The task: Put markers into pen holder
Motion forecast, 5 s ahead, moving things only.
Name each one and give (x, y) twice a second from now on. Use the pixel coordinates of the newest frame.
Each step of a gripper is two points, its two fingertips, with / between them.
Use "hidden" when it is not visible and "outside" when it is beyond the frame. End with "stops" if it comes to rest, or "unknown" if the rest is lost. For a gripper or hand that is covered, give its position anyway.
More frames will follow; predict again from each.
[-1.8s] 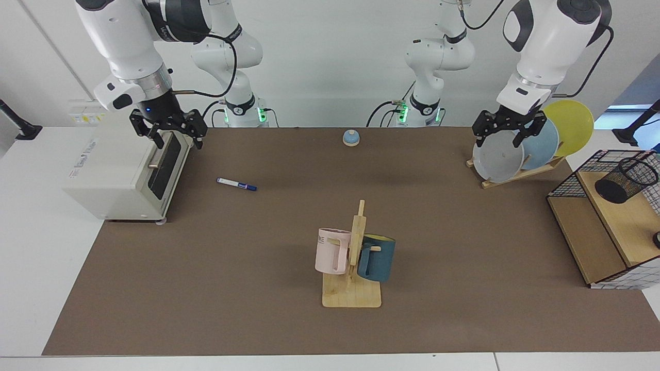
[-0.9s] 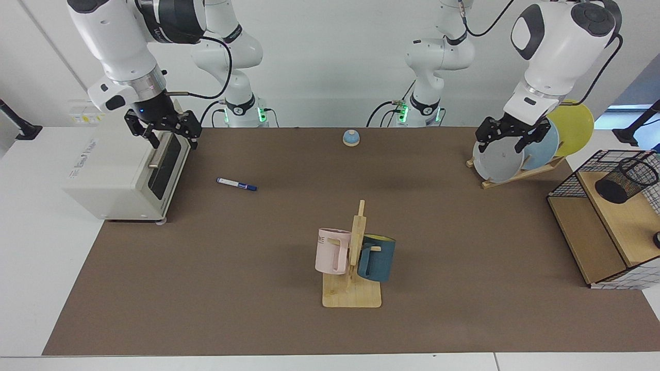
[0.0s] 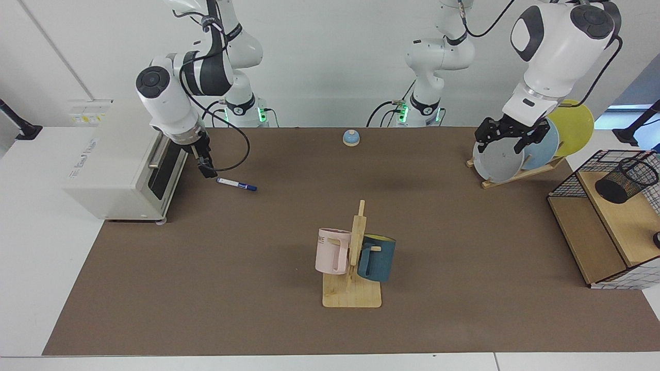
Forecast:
white marker with blue cap: (237, 184) (237, 184) (237, 184) (237, 184) (238, 183) (248, 182) (285, 168) (343, 146) (378, 135) (392, 124) (392, 125)
robot's left gripper: (481, 151)/(515, 151) (474, 148)/(507, 149) (467, 149)/(500, 151) (466, 152)/(499, 157) (457, 151)/(491, 162) (455, 150)/(485, 167) (444, 145)/(469, 167) (428, 145)/(443, 170) (419, 142)/(427, 167) (411, 132)/(414, 156) (434, 134)/(436, 159)
robot's right gripper: (207, 152)/(214, 175) (224, 160)/(219, 183) (228, 164)/(221, 186) (226, 172)/(219, 192) (225, 182)/(224, 186) (232, 185)/(232, 189) (267, 175)/(268, 179) (326, 153)/(326, 157) (359, 144)/(359, 147) (373, 134)/(373, 138) (374, 134)/(374, 138)

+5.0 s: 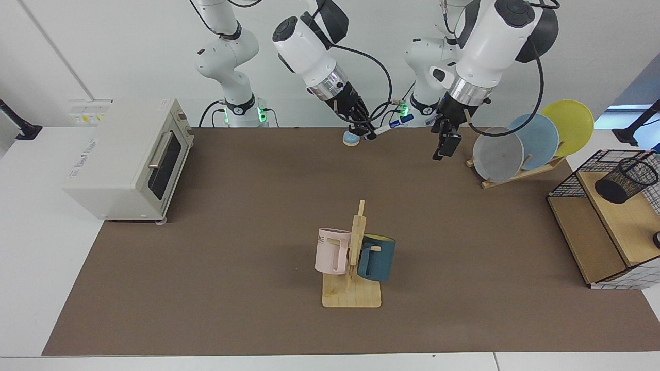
white marker with blue cap: (392, 125) (391, 129) (390, 132) (398, 135) (436, 145) (520, 151) (597, 148) (634, 143) (641, 159) (647, 176) (640, 173)
robot's left gripper: (434, 134)/(436, 159) (416, 122)/(414, 146) (407, 126)/(406, 139) (408, 130)/(408, 135) (455, 139)/(456, 143) (533, 140)/(536, 144) (617, 138)/(622, 143) (657, 126)/outside outside outside outside
robot's right gripper: (374, 134)/(374, 138) (377, 137)/(377, 141) (379, 137)/(378, 141) (380, 137)/(379, 141) (359, 138)/(361, 153) (275, 146)/(288, 166) (210, 138)/(235, 148) (173, 128)/(206, 130) stops

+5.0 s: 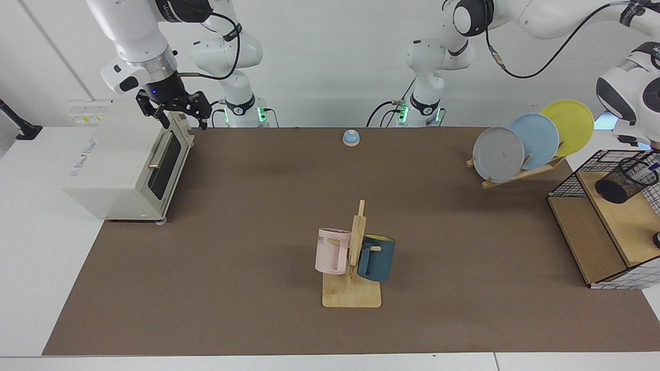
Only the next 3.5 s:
white marker with blue cap: (639, 173) hidden hidden (621, 180) stops
robot's left gripper: outside (648, 147)/outside (579, 164)/(607, 190) (514, 168)/(545, 189) (476, 170)/(508, 180) (479, 171)/(513, 180) (488, 157)/(522, 159) (489, 153)/(522, 154)

